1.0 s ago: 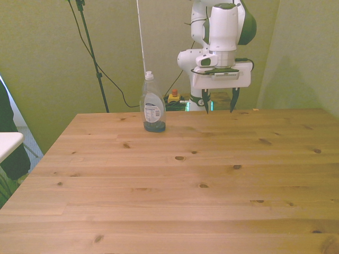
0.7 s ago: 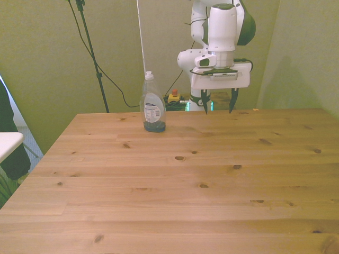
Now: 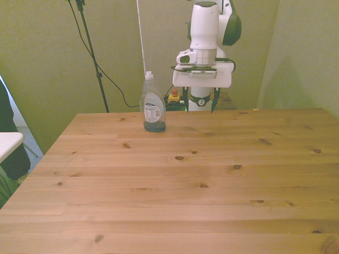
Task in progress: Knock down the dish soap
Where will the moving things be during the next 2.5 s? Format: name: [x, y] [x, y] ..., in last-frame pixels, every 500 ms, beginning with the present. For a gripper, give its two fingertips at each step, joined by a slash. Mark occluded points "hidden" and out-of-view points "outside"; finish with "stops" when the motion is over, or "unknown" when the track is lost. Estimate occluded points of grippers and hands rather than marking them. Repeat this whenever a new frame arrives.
clear dish soap bottle with blue liquid: [153, 105] [153, 105] [153, 105] [153, 105] [153, 105] [147, 131]
robot gripper: [188, 112]/[212, 113] [180, 106]/[203, 106] [162, 97]/[183, 98] [148, 94]/[168, 96] [150, 93]/[160, 95] [150, 108]/[155, 108]

